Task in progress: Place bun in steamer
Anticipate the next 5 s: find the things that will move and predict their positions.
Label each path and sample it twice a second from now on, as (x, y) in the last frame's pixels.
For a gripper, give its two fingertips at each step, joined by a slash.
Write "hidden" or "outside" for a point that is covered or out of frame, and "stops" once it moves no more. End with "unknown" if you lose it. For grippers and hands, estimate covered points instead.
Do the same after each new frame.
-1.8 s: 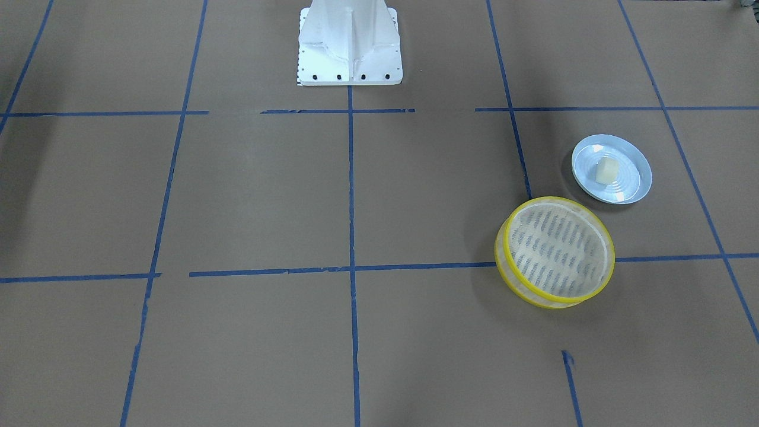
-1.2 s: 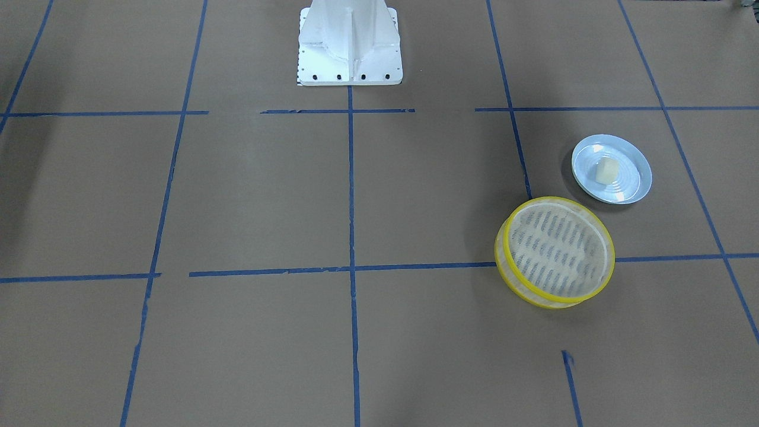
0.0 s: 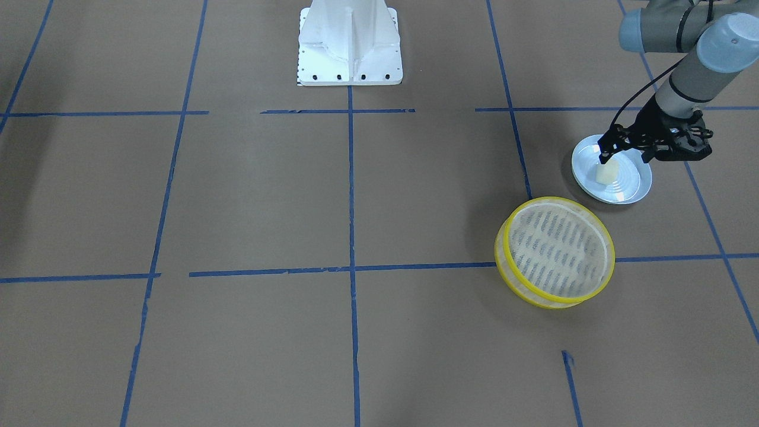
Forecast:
white bun: (606, 170) (606, 170) (606, 170) (606, 170) (607, 171) (607, 172) (608, 173) (614, 169) (619, 164) (610, 182) (596, 206)
robot's left gripper: (643, 161)/(603, 162) (641, 163)/(603, 163) (631, 166)/(594, 165) (624, 171)/(588, 169) (622, 173)/(589, 171) (615, 174)/(594, 173) (608, 173)/(600, 173) (605, 168)/(597, 167) (614, 162)/(605, 161) (638, 176)/(628, 176) (613, 201)/(602, 201)

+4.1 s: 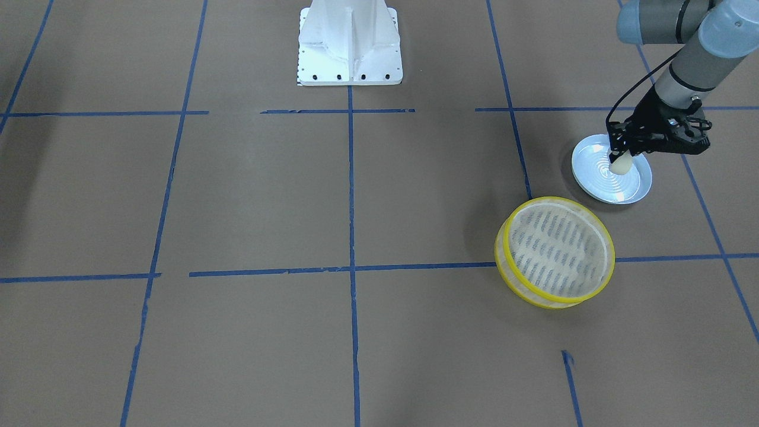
white bun: (620, 163) (607, 187) (593, 212) (580, 224) (566, 232) (554, 240) stops
robot's left gripper: (621, 163)/(612, 162) (635, 180)/(624, 180) (603, 208)/(592, 208) (583, 240)/(573, 238) (572, 244)/(562, 243) (562, 241)/(551, 240) (566, 243)/(542, 240) (581, 244)/(537, 235) (629, 212)/(579, 200) outside/(717, 164) outside

